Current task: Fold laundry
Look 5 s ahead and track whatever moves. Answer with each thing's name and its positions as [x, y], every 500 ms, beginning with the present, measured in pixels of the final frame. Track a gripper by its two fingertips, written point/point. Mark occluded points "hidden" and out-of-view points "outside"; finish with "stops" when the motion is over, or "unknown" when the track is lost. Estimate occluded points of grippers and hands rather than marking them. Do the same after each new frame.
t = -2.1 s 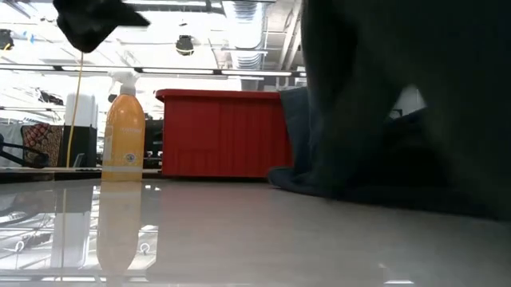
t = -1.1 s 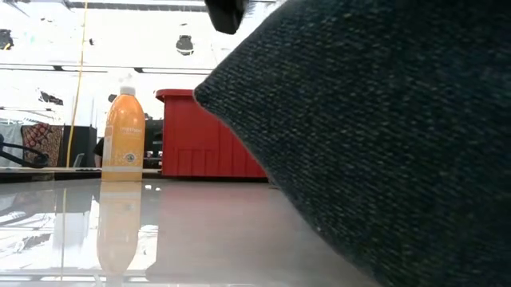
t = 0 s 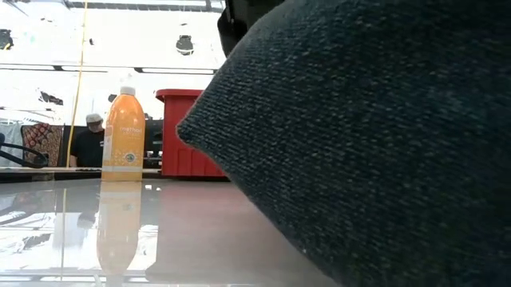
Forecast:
dark blue jeans: [375, 128] [343, 124] [298, 131] [271, 136] [271, 136] [275, 136] [271, 138] [259, 142] stops
left gripper: [339, 36]/[351, 24] [291, 8]/[299, 4] outside outside outside outside outside outside outside outside outside

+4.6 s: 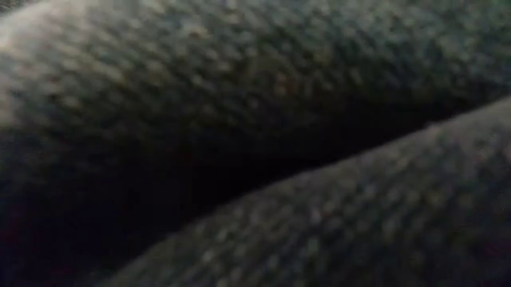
dark blue jeans: [255, 143] [255, 143] [255, 143] [261, 138] [308, 104] [256, 89] [214, 92] [183, 99] [152, 106] [128, 112] [124, 112]

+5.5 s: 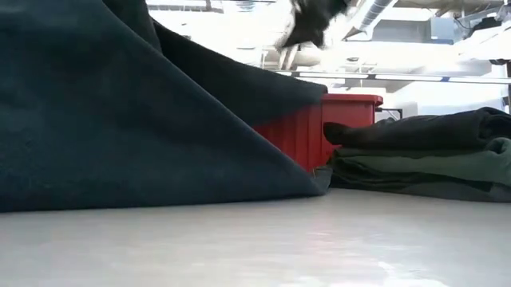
dark blue jeans: [124, 112] [124, 112] [140, 108] [196, 88] [164, 99] [155, 102] [167, 96] [166, 96] [165, 96] [175, 95] [232, 94]
right gripper: [277, 49]/[284, 44] [292, 114]/[300, 117] [252, 92]/[259, 100] [295, 28]/[302, 32] outside outside outside outside outside outside outside

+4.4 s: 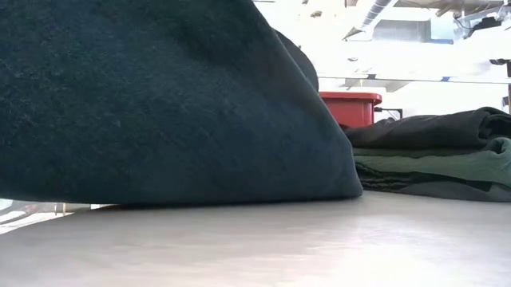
dark blue jeans: [164, 96] [220, 94] [277, 93] [305, 91] [290, 88] [276, 88] [259, 88] [259, 92] [249, 97] [212, 102] [212, 106]
right gripper: outside outside outside outside outside outside outside outside outside [243, 13]/[245, 19] [220, 14]/[224, 21]

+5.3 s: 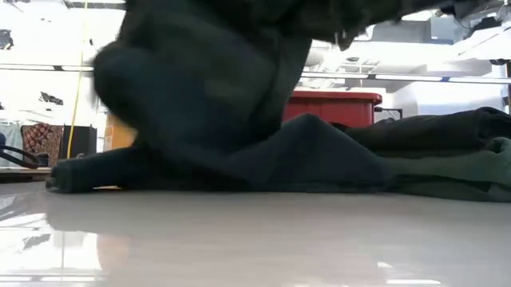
dark blue jeans: [212, 104] [172, 104] [178, 117] [184, 131] [183, 131] [170, 108] [168, 104] [174, 104] [200, 103] [260, 102] [184, 111]
right gripper: [228, 12]/[231, 18] [224, 12]/[227, 18] outside outside outside [248, 100]/[260, 114] [243, 125]/[256, 138] [235, 110]/[244, 120] [236, 79]/[240, 86] [279, 42]/[283, 49] [314, 57]/[317, 63]

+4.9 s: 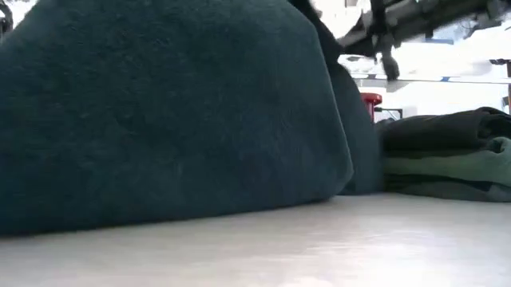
dark blue jeans: [184, 112] [184, 108] [196, 104] [179, 114] [176, 116] [176, 116] [189, 115] [210, 113] [232, 112] [222, 115] [220, 112]
right gripper: [311, 53]/[315, 58] [323, 77]/[327, 82] [371, 64]/[375, 69] [332, 22]/[339, 39] outside outside outside outside outside [233, 20]/[241, 30] outside

